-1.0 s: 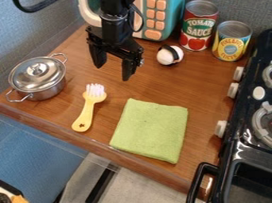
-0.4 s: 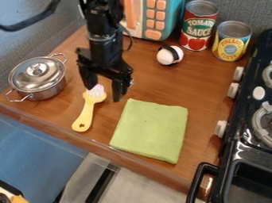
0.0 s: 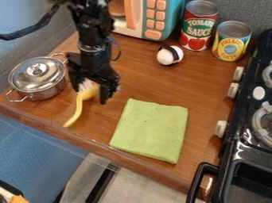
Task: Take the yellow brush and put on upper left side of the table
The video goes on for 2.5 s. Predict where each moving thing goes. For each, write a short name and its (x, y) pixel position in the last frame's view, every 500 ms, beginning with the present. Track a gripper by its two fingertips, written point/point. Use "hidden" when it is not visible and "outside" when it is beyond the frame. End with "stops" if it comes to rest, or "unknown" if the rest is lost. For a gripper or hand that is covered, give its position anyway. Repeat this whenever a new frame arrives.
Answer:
yellow brush: (82, 100) (86, 102) (91, 104) (95, 50) (96, 41) (95, 44)
black robot gripper: (77, 92)/(103, 104) (80, 95)/(101, 104) (83, 99)/(99, 105) (85, 49)/(102, 54) (88, 39)/(102, 44) (79, 36)/(102, 42)

